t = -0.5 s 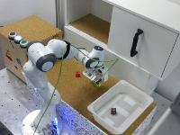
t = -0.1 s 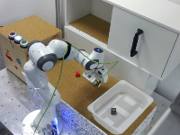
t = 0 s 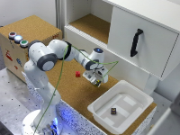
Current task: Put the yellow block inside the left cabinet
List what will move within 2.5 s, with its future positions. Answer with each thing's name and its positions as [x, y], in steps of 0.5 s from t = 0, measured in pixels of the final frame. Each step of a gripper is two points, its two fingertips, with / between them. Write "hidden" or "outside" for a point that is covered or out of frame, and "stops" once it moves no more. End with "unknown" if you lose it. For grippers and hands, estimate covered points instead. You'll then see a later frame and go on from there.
yellow block: [97, 84] [98, 81] [99, 78] [98, 73] [96, 65] hidden
gripper: [100, 82]/[94, 78] [99, 81]/[97, 79] [100, 78]/[98, 76] [98, 71]/[95, 70] [95, 64]/[91, 63] [89, 54]/[86, 53]

